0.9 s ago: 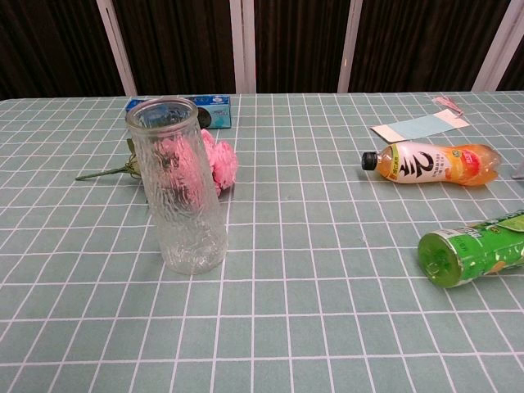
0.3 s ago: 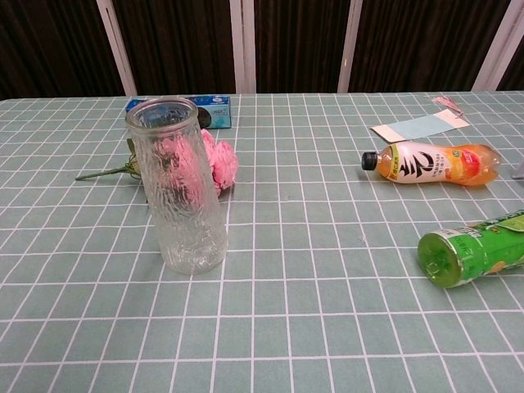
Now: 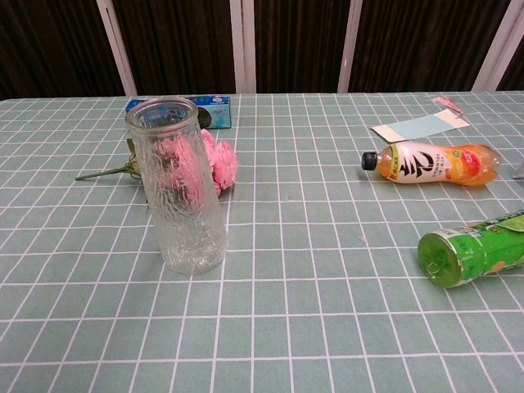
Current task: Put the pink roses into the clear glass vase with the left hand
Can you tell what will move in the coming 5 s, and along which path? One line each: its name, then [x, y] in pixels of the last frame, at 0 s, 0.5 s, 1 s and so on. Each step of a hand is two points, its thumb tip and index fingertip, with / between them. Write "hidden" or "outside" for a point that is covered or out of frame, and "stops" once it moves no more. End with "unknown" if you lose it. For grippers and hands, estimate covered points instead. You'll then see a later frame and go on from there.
pink rose bouquet: [170, 167] [170, 167] [170, 167] [170, 167] [172, 168] [168, 133] [91, 34] [98, 10] [143, 16] [176, 25] [180, 42]
left robot hand: outside outside [105, 173]/[132, 101] [135, 189]/[165, 125] [169, 195]/[185, 151] [170, 159]/[185, 114] outside outside outside outside [201, 46]/[196, 20]

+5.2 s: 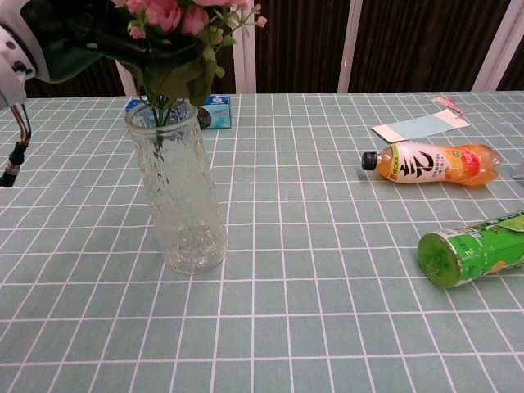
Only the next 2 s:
pink rose bouquet: [178, 51] [169, 66] [150, 70] [142, 72] [142, 72]
left robot hand: [201, 46]/[196, 20] [182, 120]/[185, 72] [152, 120]/[156, 61] outside outside

